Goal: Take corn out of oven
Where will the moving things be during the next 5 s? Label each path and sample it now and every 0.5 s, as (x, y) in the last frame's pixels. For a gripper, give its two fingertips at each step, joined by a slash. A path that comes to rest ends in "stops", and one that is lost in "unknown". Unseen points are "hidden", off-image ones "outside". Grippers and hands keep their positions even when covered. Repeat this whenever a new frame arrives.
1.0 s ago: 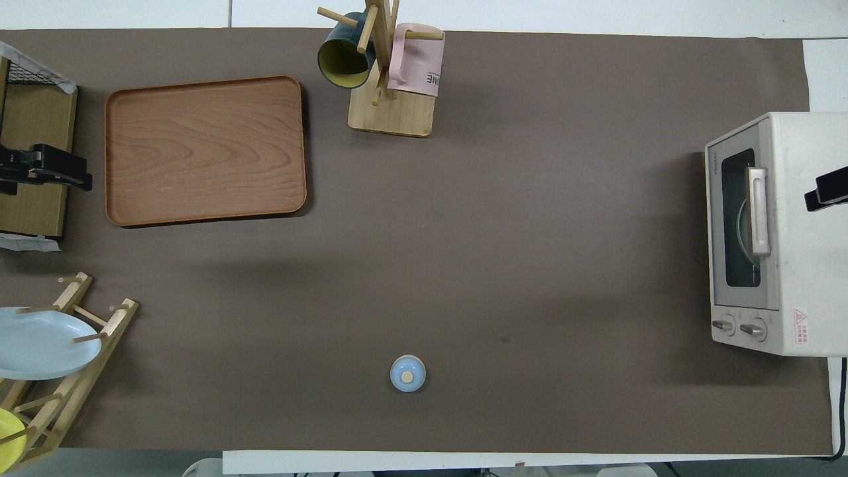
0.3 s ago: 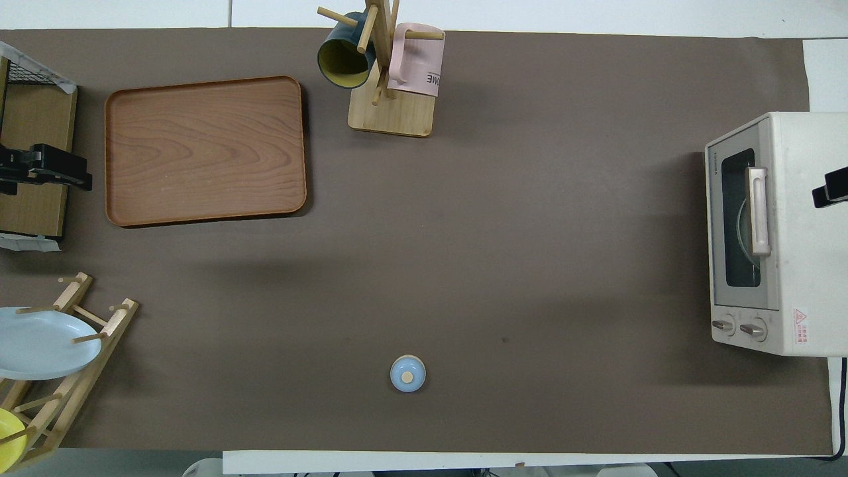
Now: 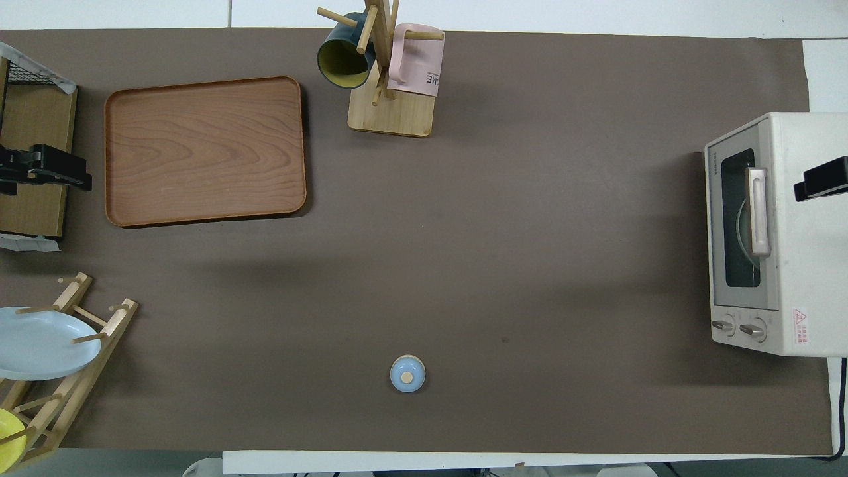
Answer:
oven door with glass window: (742, 213) (742, 213) (734, 214) (678, 222) (669, 225) stops
light green plate: (762, 233) (762, 233) hidden (756, 234) (739, 234) (758, 233) hidden hidden (458, 228) (431, 230) (429, 231)
yellow corn cob: hidden hidden hidden (760, 236) (746, 236) (762, 236) hidden hidden (460, 231) (433, 232) (432, 232)
robot's left gripper: (82, 181)/(11, 187) (82, 181)/(11, 187) (82, 181)/(11, 187) (82, 181)/(11, 187) (82, 181)/(11, 187) (82, 181)/(11, 187) (82, 181)/(11, 187) (82, 181)/(11, 186) (82, 181)/(11, 186) (80, 175)/(9, 180) (238, 170)/(182, 186)
robot's right gripper: outside/(802, 189) (762, 202)/(761, 202) (743, 202)/(743, 202) (629, 203)/(628, 204) (628, 177)/(608, 178) (681, 209)/(648, 208) (671, 224)/(656, 224) (663, 220)/(660, 220) (451, 210)/(450, 210) (396, 219)/(373, 211) (564, 173)/(558, 172)

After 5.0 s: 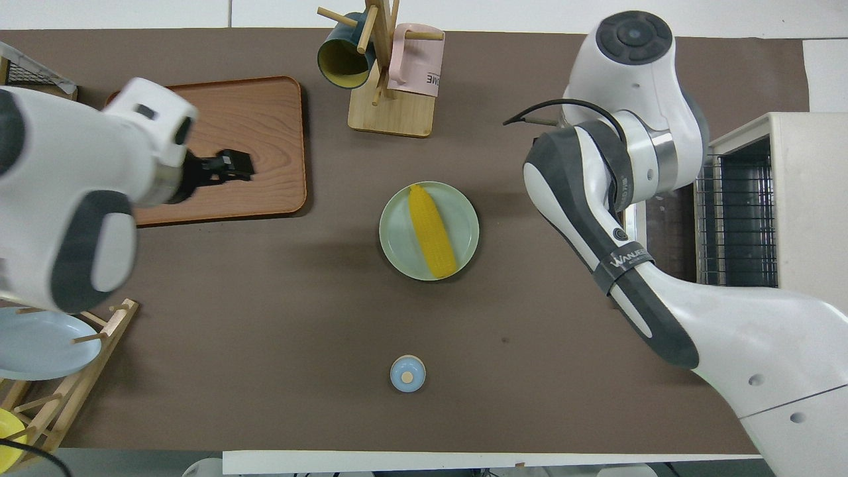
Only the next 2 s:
oven door with glass window: (669, 225) (669, 225) (670, 225) (692, 221) (727, 215)
yellow corn cob: (432, 232) (432, 232) (401, 213) (291, 162) (200, 138)
robot's left gripper: (243, 171)/(187, 187) (440, 211)/(395, 231) (434, 216)/(409, 226) (277, 139)/(250, 148) (213, 127)/(173, 130)
robot's right gripper: (565, 173)/(560, 172) (596, 208)/(596, 208) (611, 220)/(611, 220) (644, 211)/(643, 212) (797, 207)/(778, 209)

